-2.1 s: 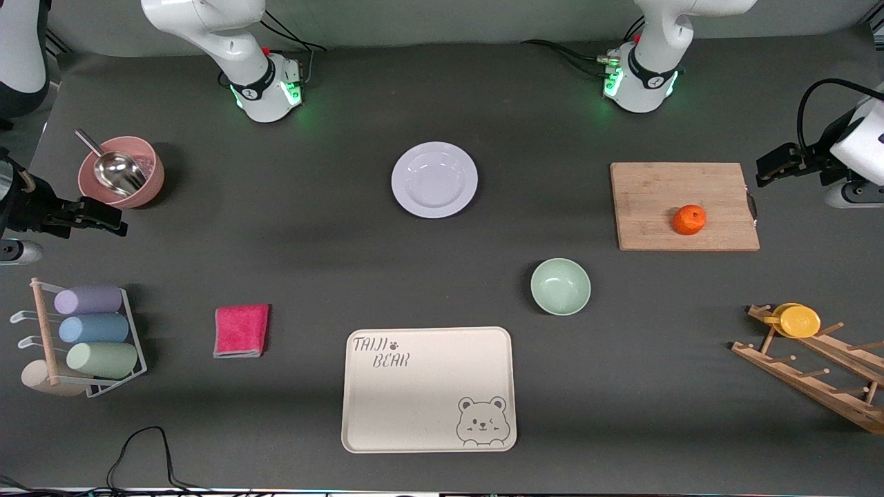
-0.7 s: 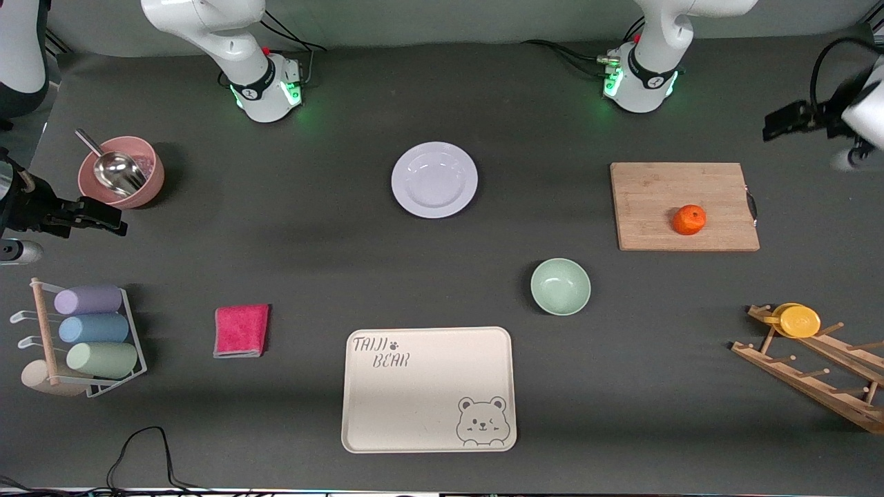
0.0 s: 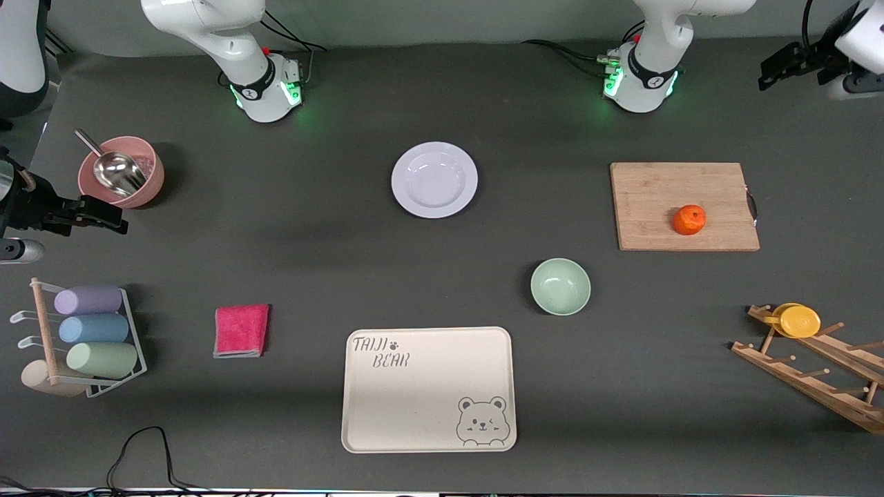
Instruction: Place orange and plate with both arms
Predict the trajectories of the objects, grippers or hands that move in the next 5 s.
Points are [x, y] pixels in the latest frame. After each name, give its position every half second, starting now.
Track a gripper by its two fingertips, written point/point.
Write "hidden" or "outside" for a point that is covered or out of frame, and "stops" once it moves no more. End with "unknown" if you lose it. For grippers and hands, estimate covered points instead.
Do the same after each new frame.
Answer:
orange: [689, 220] [689, 220] [689, 220] [688, 220] [686, 221] [685, 222] [685, 223] [688, 224] [710, 220] [778, 189] [758, 209]
robot's left gripper: [763, 85]/[818, 80] [730, 135]/[780, 128] [697, 180]/[739, 176] [675, 209]/[713, 206] [667, 215]/[704, 214] [670, 216]/[707, 217] [672, 216]/[707, 218] [676, 218]/[701, 219] [696, 213]/[725, 214] [760, 176]/[800, 177] [750, 196]/[791, 197]
robot's right gripper: [72, 231]/[124, 229] [73, 230]/[124, 228] [82, 182]/[131, 181] [149, 129]/[196, 129] [172, 127]/[216, 126] [217, 148]/[248, 134] [277, 163]/[294, 144] [302, 181]/[311, 162] [319, 187]/[325, 171] [325, 183]/[329, 168] [327, 183]/[330, 169]

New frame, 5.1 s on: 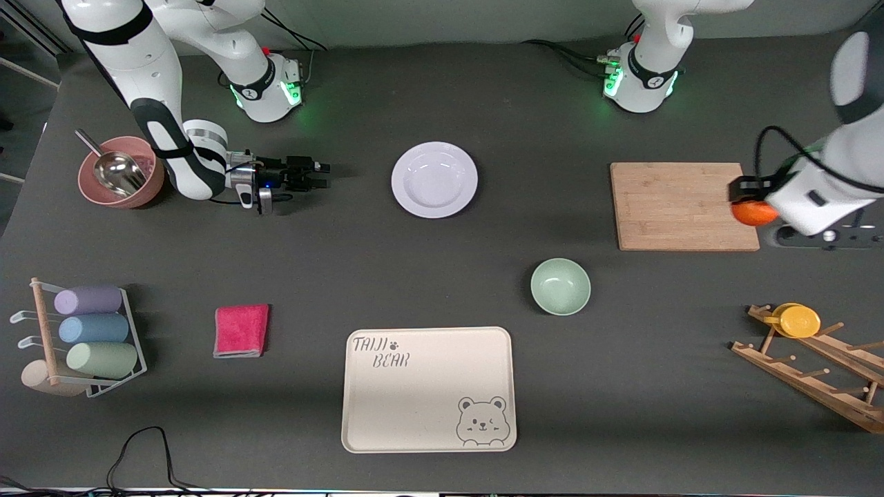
orange: [756, 211] [677, 207] hidden [456, 191] [446, 190] [436, 188] stops
robot's left gripper: [738, 198]/[779, 198] [604, 209]/[639, 201] [475, 225]/[503, 213] [427, 186]/[453, 176] [420, 178]/[444, 171] [421, 185]/[444, 177] [418, 184]/[444, 175] [424, 196]/[457, 183] [481, 209]/[521, 195] [593, 215]/[641, 204] [720, 203]/[775, 197]
robot's right gripper: [327, 183]/[330, 169] [331, 180]/[333, 173] [331, 180]/[333, 174] [331, 183]/[333, 176] [331, 184]/[333, 177] [332, 183]/[334, 176] [332, 183]/[334, 176] [334, 183]/[336, 176] [345, 187]/[347, 180] [374, 188]/[377, 181] [397, 190]/[400, 182]

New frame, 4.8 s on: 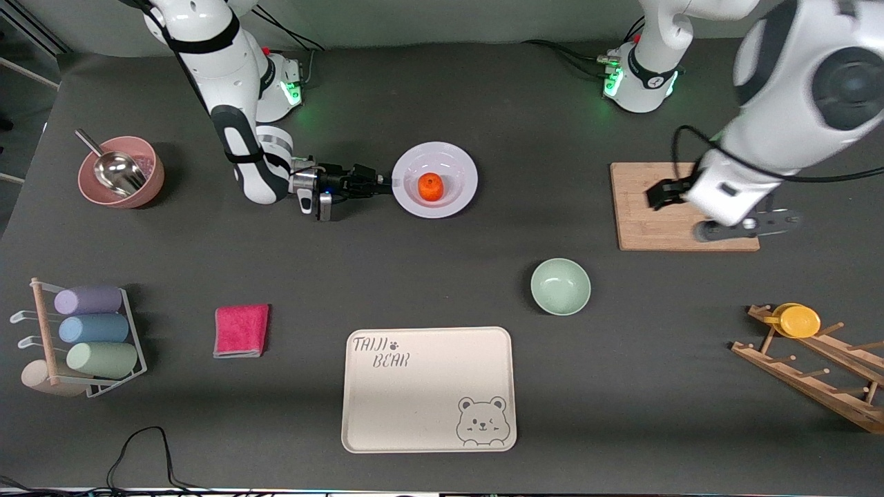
orange: [431, 186] [431, 186] [432, 186] [423, 220] [413, 255] [416, 318] [423, 367] [423, 379] stops
pale lavender plate: [434, 179] [434, 179] [436, 179] [428, 212] [418, 246] [422, 308] [428, 357] [428, 369] stops
robot's left gripper: [656, 205]/[709, 197] [768, 196]/[823, 191] [765, 192]/[822, 188] [765, 192]/[822, 188] [752, 190]/[809, 188] [751, 190]/[808, 187] [746, 188]/[803, 187] stops
robot's right gripper: [389, 189]/[392, 182] [401, 189]/[403, 182] [403, 187]/[403, 187] [409, 184]/[409, 183] [382, 224]/[383, 223] [377, 318]/[377, 318] [389, 366]/[389, 366] [388, 374]/[388, 374] [386, 374]/[387, 374] [378, 376]/[382, 375] [342, 366]/[355, 364]

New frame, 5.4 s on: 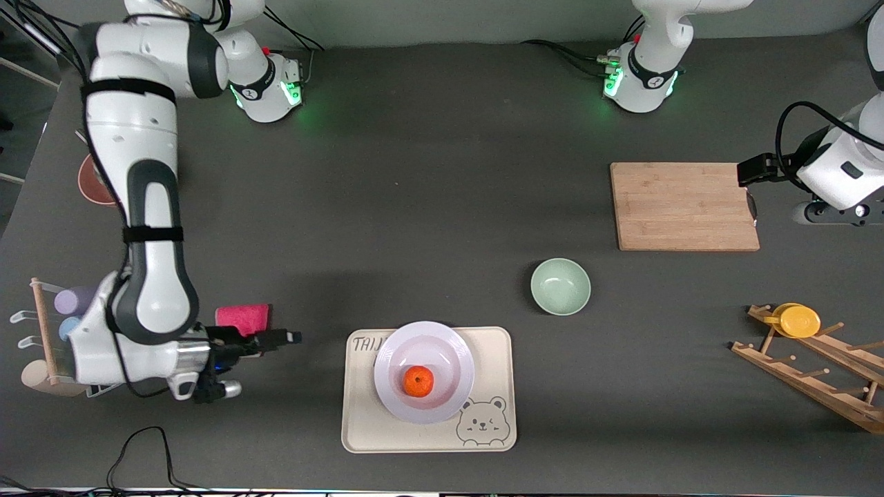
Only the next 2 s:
robot's right gripper: [277, 345]/[300, 338] [154, 294]/[195, 282] [81, 237]/[132, 229] [86, 233]/[136, 226] [74, 228]/[125, 223]

